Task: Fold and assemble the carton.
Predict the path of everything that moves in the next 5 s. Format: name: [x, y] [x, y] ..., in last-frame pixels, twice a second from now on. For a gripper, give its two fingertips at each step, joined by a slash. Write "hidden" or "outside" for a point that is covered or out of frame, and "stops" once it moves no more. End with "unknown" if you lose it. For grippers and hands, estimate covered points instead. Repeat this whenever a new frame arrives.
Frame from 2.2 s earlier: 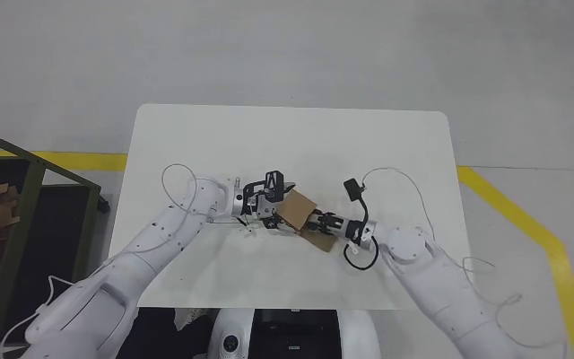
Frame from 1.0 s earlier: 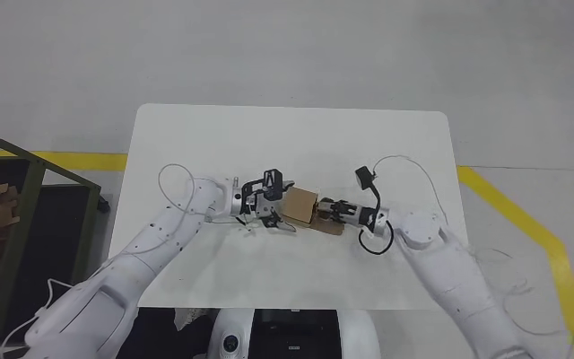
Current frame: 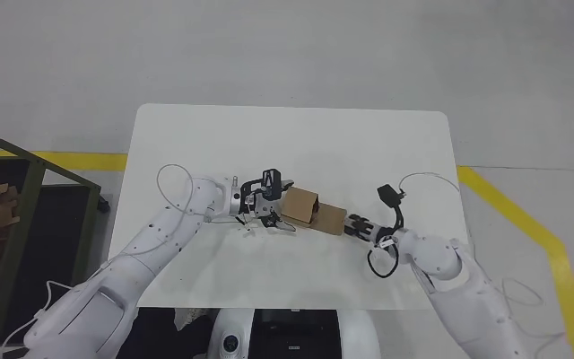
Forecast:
brown cardboard carton: [309, 211] [310, 211] [309, 211] [307, 211] [302, 209] [299, 209] stops
robot's right gripper: [342, 220]/[343, 221] [338, 222]/[341, 223] [332, 221]/[333, 222] [324, 217]/[326, 218] [315, 212]/[318, 214] [310, 209]/[316, 214] [307, 207]/[310, 214] stops

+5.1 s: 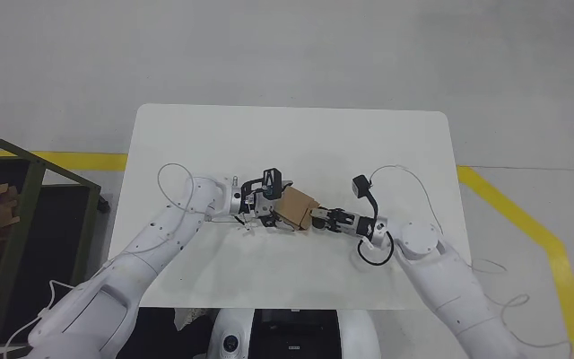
robot's left gripper: [291, 183]/[293, 232] [291, 183]/[292, 232] [292, 183]/[293, 232] [292, 183]/[293, 232] [292, 183]/[293, 232] [292, 183]/[293, 231] [293, 183]/[294, 232] [292, 183]/[294, 231] [291, 183]/[293, 231] [260, 172]/[268, 221] [219, 149]/[240, 197]
robot's right gripper: [310, 211]/[312, 214] [311, 211]/[313, 214] [311, 208]/[313, 212] [309, 207]/[310, 209] [307, 208]/[310, 211] [316, 216]/[316, 216] [306, 217]/[307, 218] [302, 216]/[302, 216] [308, 213]/[309, 214] [295, 237]/[302, 237] [274, 244]/[293, 244]

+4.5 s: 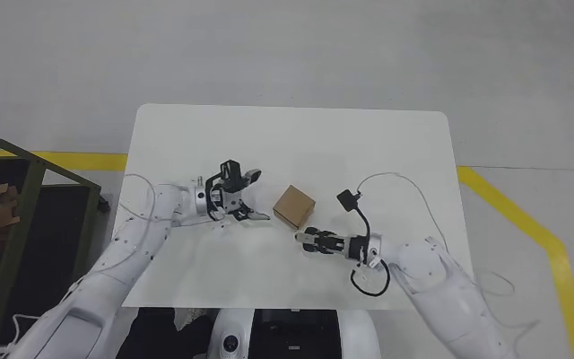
brown cardboard carton: [294, 207] [294, 207] [295, 206] [301, 198] [308, 191] [308, 191] [308, 191] [305, 191] [301, 190] stops
robot's left gripper: [260, 172]/[268, 221] [219, 149]/[240, 197] [189, 134]/[218, 177] stops
robot's right gripper: [295, 237]/[302, 237] [274, 244]/[293, 244] [266, 247]/[284, 244] [286, 221]/[302, 224] [301, 201]/[327, 197] [302, 221]/[340, 194] [293, 220]/[331, 190] [290, 219]/[328, 190] [297, 207]/[316, 194] [281, 218]/[322, 193] [274, 209]/[318, 189]

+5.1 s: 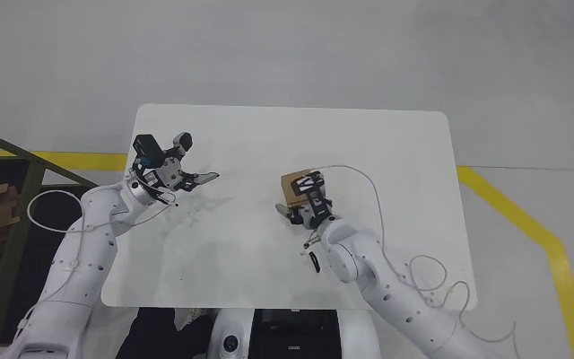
brown cardboard carton: [299, 189] [298, 186] [298, 182] [305, 169] [336, 148] [357, 148] [335, 168] [313, 189] [301, 202] stops
robot's right gripper: [274, 208]/[318, 189] [282, 200]/[315, 188] [283, 197]/[314, 185] [297, 190]/[325, 172] [338, 186]/[362, 147] [367, 196]/[387, 143] [312, 192]/[341, 160] [293, 207]/[322, 191] [288, 221]/[323, 200] [289, 219]/[329, 191] [336, 179]/[372, 158]

